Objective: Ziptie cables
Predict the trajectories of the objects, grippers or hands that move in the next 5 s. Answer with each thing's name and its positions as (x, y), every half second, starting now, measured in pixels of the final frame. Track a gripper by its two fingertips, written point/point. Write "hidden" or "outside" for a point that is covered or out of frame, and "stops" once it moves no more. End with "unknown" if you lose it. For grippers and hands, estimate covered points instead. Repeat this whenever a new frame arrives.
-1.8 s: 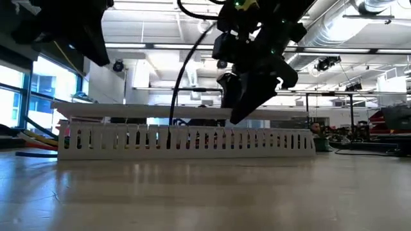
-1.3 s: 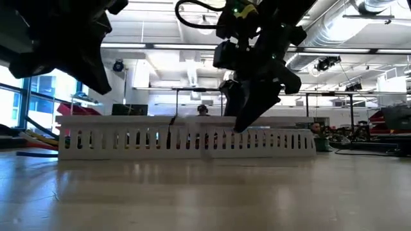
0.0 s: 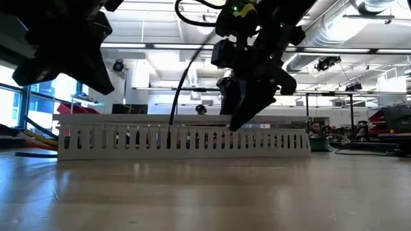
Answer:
long grey duct cover: (182, 119) (182, 120) (182, 121) (179, 115) (178, 98) (176, 110) (172, 112) (175, 116) (181, 120) (180, 122) (183, 124)
black zip tie: (179, 87) (191, 115) (202, 143) (185, 108) (177, 103) (180, 96) (180, 93) (180, 93) (178, 117) (200, 143) (212, 159)
left gripper: (107, 95)/(114, 90) (104, 106)/(112, 102) (101, 117)/(109, 114) (102, 88)/(109, 84) (100, 78)/(107, 74) (95, 95)/(103, 91) (89, 105)/(97, 103) (91, 116)/(98, 114) (95, 120)/(103, 117) (111, 101)/(117, 97) (150, 118)/(156, 115)
right gripper: (232, 131)/(220, 123) (234, 131)/(221, 124) (235, 131)/(222, 124) (232, 124)/(219, 117) (230, 108)/(218, 103) (230, 119)/(217, 113) (230, 122)/(215, 115) (231, 124)/(216, 117) (234, 128)/(220, 122) (232, 133)/(219, 125) (237, 136)/(222, 128)

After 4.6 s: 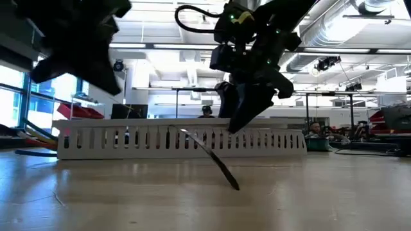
grey slotted cable duct: (182, 142) (185, 143) (187, 144) (187, 144) (184, 143) (177, 143) (173, 144) (162, 143) (155, 143) (157, 142) (159, 141)
long grey duct cover: (180, 122) (184, 125) (186, 127) (186, 127) (184, 126) (176, 126) (172, 126) (161, 125) (153, 125) (155, 127) (158, 129)
black zip tie: (205, 149) (213, 161) (212, 164) (215, 165) (226, 167) (198, 164) (180, 163) (209, 167) (214, 166) (172, 158) (130, 150)
bundle of coloured cables: (160, 142) (163, 142) (165, 142) (166, 142) (164, 142) (155, 142) (149, 142) (140, 142) (135, 142) (140, 141) (145, 139)
left gripper: (114, 96)/(121, 92) (159, 123)/(165, 121) (160, 123)/(166, 121) (162, 123)/(168, 121) (164, 123)/(170, 121) (150, 122)/(156, 119) (132, 112)/(138, 110) (121, 117)/(128, 114) (111, 128)/(118, 125) (95, 138)/(100, 135) (79, 148)/(83, 145)
right gripper: (232, 133)/(218, 125) (238, 136)/(223, 128) (247, 103)/(227, 109) (229, 123)/(226, 120) (241, 104)/(238, 102) (252, 104)/(249, 102) (289, 116)/(285, 113) (300, 137)/(294, 135) (290, 147)/(284, 144) (276, 140)/(271, 138) (261, 133)/(258, 131)

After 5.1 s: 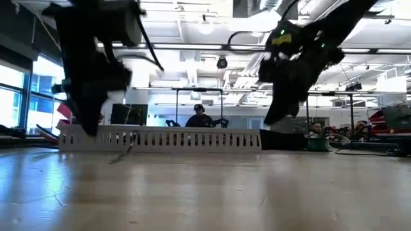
left gripper: (91, 136)/(96, 134) (121, 26)/(125, 22) (112, 15)/(116, 10) (120, 30)/(124, 26) (122, 46)/(125, 41) (115, 50)/(118, 45) (110, 53)/(113, 48) (109, 67)/(112, 63) (109, 82)/(110, 78) stops
right gripper: (268, 125)/(264, 123) (318, 70)/(314, 64) (320, 44)/(319, 40) (317, 54)/(315, 51) (313, 71)/(312, 67) (313, 71)/(312, 67) (314, 70)/(312, 66) (315, 67)/(313, 63) (316, 64)/(314, 60) (318, 63)/(316, 59) (319, 62)/(318, 58)

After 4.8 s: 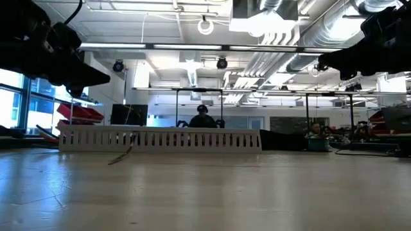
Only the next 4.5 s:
left gripper: (109, 82)/(110, 78) (106, 77)/(108, 73) (104, 73)/(106, 68) (102, 65)/(104, 61) (100, 53)/(102, 49) stops

